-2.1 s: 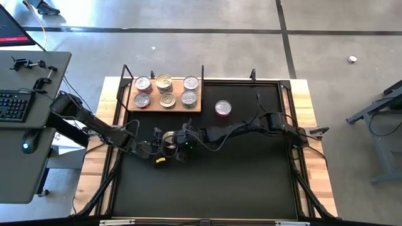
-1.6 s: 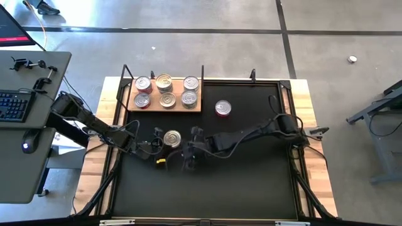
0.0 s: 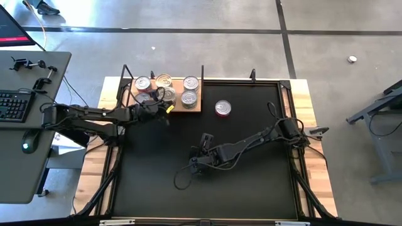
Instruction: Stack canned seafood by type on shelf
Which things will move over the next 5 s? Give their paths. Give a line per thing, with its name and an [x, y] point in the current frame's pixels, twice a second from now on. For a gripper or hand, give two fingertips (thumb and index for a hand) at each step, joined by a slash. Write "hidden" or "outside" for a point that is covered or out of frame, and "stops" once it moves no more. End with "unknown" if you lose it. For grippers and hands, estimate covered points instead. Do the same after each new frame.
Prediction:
red can with silver lid: [223, 109] [223, 109] [223, 109] [222, 111] [216, 122] [213, 130] hidden [187, 140] [180, 139] [172, 137] [169, 136]
left gripper: [161, 90]/[173, 103] [160, 91]/[174, 105] [154, 93]/[171, 108] [166, 117]/[177, 135] [169, 132]/[173, 147] [163, 142]/[163, 156] [161, 144]/[158, 159] [165, 141]/[164, 157] [167, 137]/[167, 152] [169, 132]/[171, 148] [167, 130]/[173, 143]
right gripper: [188, 163]/[191, 148] [197, 163]/[199, 148] [218, 134]/[218, 119] [219, 119]/[218, 104] [207, 132]/[206, 118] [183, 153]/[181, 139] [187, 144]/[187, 132] [185, 148]/[182, 134] [187, 153]/[186, 139] [188, 158]/[190, 144] [189, 160]/[192, 146]

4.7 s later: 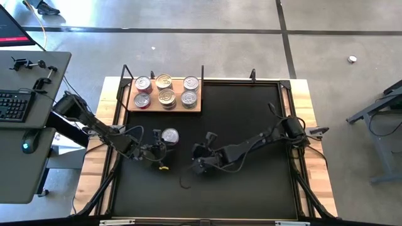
red can with silver lid: [170, 137] [168, 135] [167, 133] [161, 128] [149, 114] [145, 102] [148, 98] [149, 97] [151, 97] stops
left gripper: [170, 131]/[172, 146] [166, 130]/[173, 142] [162, 129]/[174, 138] [154, 124]/[169, 131] [142, 111]/[157, 116] [138, 100]/[153, 104] [141, 95]/[155, 102] [142, 93]/[156, 103] [144, 92]/[157, 103] [144, 92]/[158, 106] [142, 99]/[155, 113]

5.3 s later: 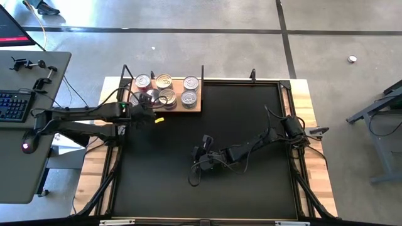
red can with silver lid: [153, 97] [153, 97] [153, 96] [153, 95] [152, 95] [152, 98] [152, 101] [152, 108] [152, 121] [151, 126] hidden
small metal can: hidden hidden [376, 74] [360, 59] [353, 52] [350, 50] [348, 48] stops
left gripper: [144, 103]/[155, 117] [145, 100]/[157, 114] [150, 97]/[162, 108] [148, 93]/[162, 104] [146, 93]/[161, 102] [145, 96]/[160, 102] [145, 99]/[159, 103] [145, 105]/[159, 109] [146, 116]/[158, 124] [147, 120]/[157, 131] [149, 124]/[157, 137]

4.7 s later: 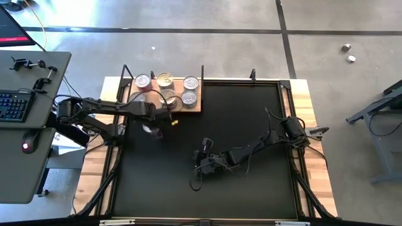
red can with silver lid: [150, 126] hidden hidden hidden [162, 140] [165, 134] [165, 137] [165, 138] [165, 137] [166, 136] [172, 135]
left gripper: [147, 119]/[156, 132] [150, 126]/[157, 140] [154, 133]/[159, 148] [156, 136]/[163, 149] [156, 135]/[168, 146] [158, 131]/[172, 139] [158, 133]/[172, 141] [158, 134]/[173, 143] [158, 134]/[173, 142] [159, 132]/[173, 141] [161, 133]/[174, 144]
right gripper: [192, 165]/[193, 152] [191, 165]/[193, 152] [191, 165]/[193, 151] [191, 164]/[193, 151] [191, 164]/[193, 151] [191, 164]/[193, 151] [191, 164]/[193, 151] [189, 159]/[190, 145] [181, 146]/[180, 131] [170, 145]/[168, 130] [173, 144]/[171, 129]

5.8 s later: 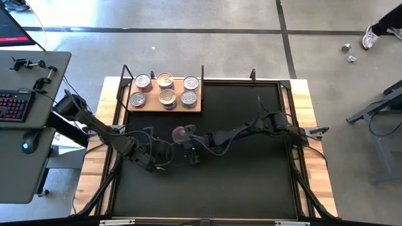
red can with silver lid: [180, 135] [186, 141] [190, 140] [193, 143] [193, 143] [192, 143] [189, 144] [189, 145] [188, 145] [155, 110] [144, 101]
small metal can: [346, 48] [346, 48] [346, 48] [346, 48] [352, 39] hidden hidden hidden hidden hidden hidden
left gripper: [165, 136]/[175, 149] [179, 136]/[185, 153] [189, 132]/[195, 148] [192, 134]/[199, 150] [192, 134]/[199, 150] [191, 136]/[196, 151] [189, 137]/[192, 153] [190, 137]/[191, 153] [188, 137]/[190, 153] [150, 105]/[162, 114] [138, 97]/[151, 106]
right gripper: [178, 143]/[177, 128] [193, 154]/[192, 139] [203, 168]/[202, 154] [199, 158]/[199, 142] [193, 152]/[198, 138] [189, 152]/[194, 137] [186, 152]/[190, 138] [185, 153]/[187, 138] [185, 154]/[187, 137] [198, 154]/[200, 142] [201, 154]/[203, 143]
hand on the left: outside outside outside [372, 17]/[367, 18] [360, 34]/[354, 35] outside outside outside outside outside outside
hand on the right: outside outside outside [377, 36]/[379, 40] [366, 46]/[369, 50] outside outside outside outside outside outside

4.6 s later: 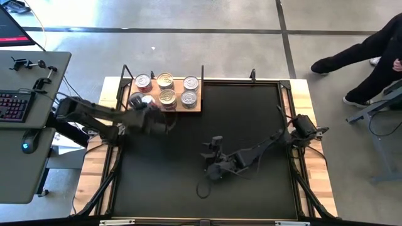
red can with silver lid: [148, 103] [143, 101] [139, 99] [137, 98] stops
left gripper: [142, 99]/[156, 107] [137, 96]/[150, 106] [133, 94]/[145, 105] [131, 93]/[144, 104] [133, 94]/[147, 108] [149, 106]/[157, 119] [165, 118]/[168, 130] [172, 123]/[173, 135] [173, 124]/[174, 135] [168, 123]/[169, 135] [163, 122]/[163, 134]
right gripper: [200, 154]/[202, 143] [201, 154]/[203, 143] [202, 154]/[203, 143] [202, 154]/[203, 143] [205, 153]/[206, 143] [219, 147]/[220, 139] [234, 141]/[234, 136] [244, 139]/[244, 135] [251, 139]/[251, 135] stops

